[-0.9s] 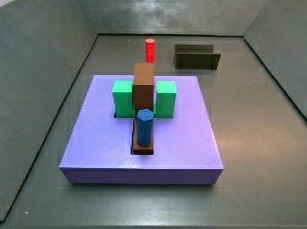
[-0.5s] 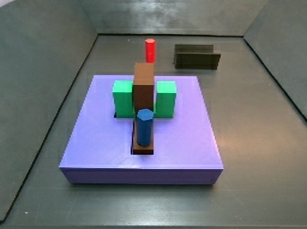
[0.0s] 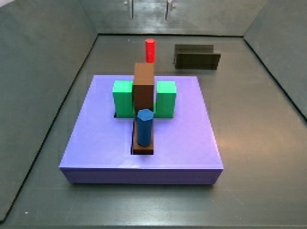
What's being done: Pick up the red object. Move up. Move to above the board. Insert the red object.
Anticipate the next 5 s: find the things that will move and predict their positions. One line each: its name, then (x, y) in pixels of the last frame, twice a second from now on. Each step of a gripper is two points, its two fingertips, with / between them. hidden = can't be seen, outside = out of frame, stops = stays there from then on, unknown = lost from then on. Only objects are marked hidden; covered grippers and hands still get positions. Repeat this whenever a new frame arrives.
red peg: (150, 56) (150, 56) (150, 56) (150, 56) (150, 56) (150, 56) (148, 56) (147, 55) (148, 54) (149, 39) (146, 0)
gripper: (166, 19)/(133, 17) (167, 31)/(133, 29) (166, 45)/(133, 42) (164, 52)/(132, 49) (164, 54)/(132, 51) (163, 56)/(132, 54) (155, 54)/(141, 53) (154, 55)/(140, 54) (155, 55)/(140, 54) (155, 37)/(140, 36) outside

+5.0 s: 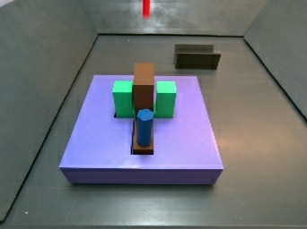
red peg: (146, 0) hidden hidden (144, 0) (146, 11) (147, 27) (147, 40) (146, 52) (144, 57) (145, 58) (144, 62)
gripper: outside outside outside outside outside (168, 35)/(146, 35) (161, 44)/(141, 42) (154, 49)/(135, 46) (153, 56)/(134, 53) (155, 57)/(136, 54) (154, 62)/(135, 58)

